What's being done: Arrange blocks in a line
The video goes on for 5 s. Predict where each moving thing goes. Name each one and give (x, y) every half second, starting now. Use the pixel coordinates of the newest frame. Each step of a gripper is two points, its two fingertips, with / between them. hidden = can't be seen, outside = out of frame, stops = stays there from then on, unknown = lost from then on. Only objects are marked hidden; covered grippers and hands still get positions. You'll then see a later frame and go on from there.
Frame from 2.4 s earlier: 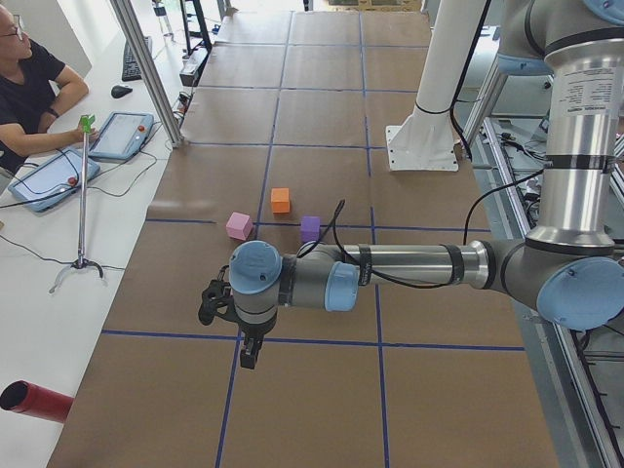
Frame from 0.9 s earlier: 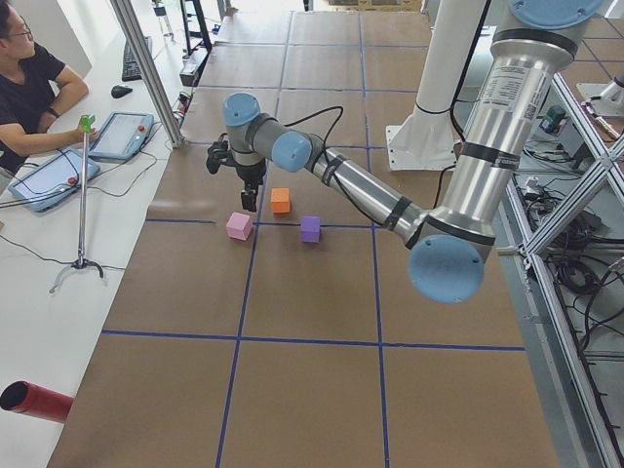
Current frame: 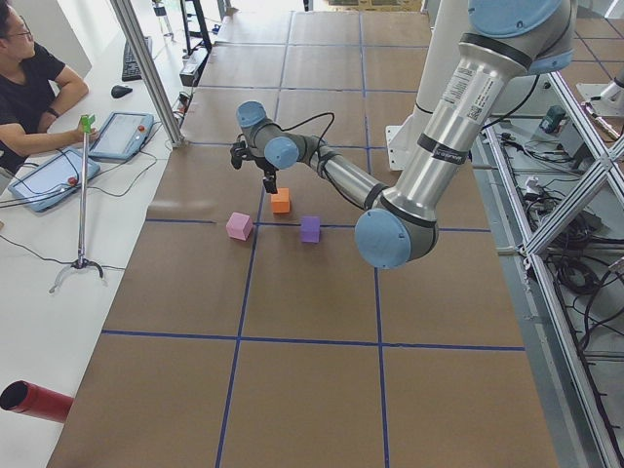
robot's left gripper: (276, 195)/(278, 174) (279, 199)/(280, 180) (278, 202)/(279, 183) (277, 203)/(278, 184) (277, 203)/(278, 184) (277, 203)/(278, 184) (277, 205)/(278, 186) (276, 207)/(278, 188) (278, 210)/(279, 192) stops

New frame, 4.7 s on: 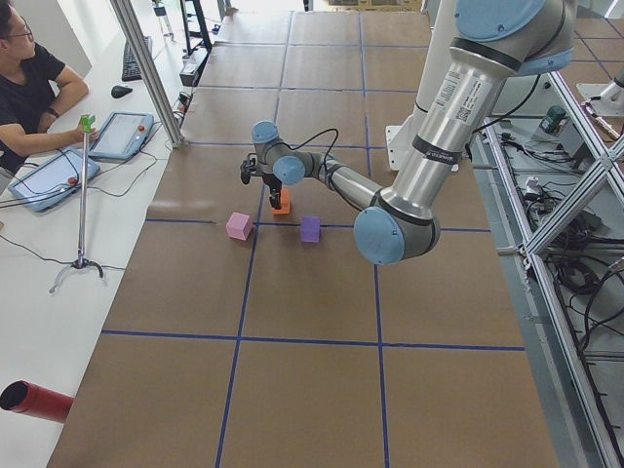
orange cube: (281, 201) (278, 194) (274, 194) (270, 197) (269, 208) (270, 219) (273, 224) (276, 228) stops
robot's left gripper: (278, 210)/(280, 193) (276, 204)/(277, 193) (269, 185)/(271, 174) (265, 197)/(268, 185) (264, 219)/(266, 206) (269, 226)/(271, 213) (274, 230)/(276, 218) (273, 234)/(275, 222) (271, 238)/(274, 221) (269, 235)/(273, 214) (257, 222)/(263, 200)

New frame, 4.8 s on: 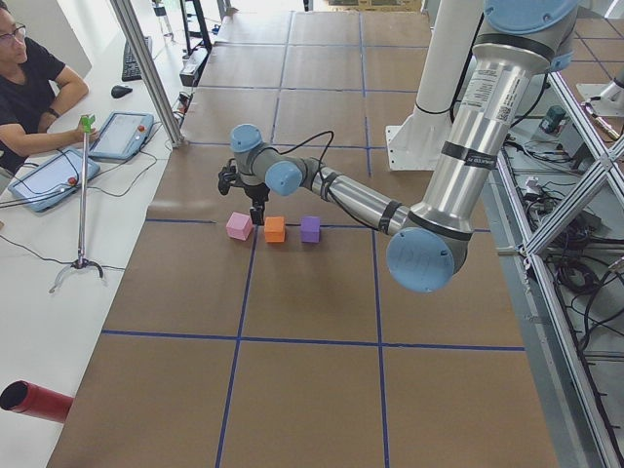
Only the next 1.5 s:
robot's left gripper: (262, 225)/(266, 203) (246, 230)/(255, 206) (251, 312)/(264, 280) (267, 359)/(279, 322)

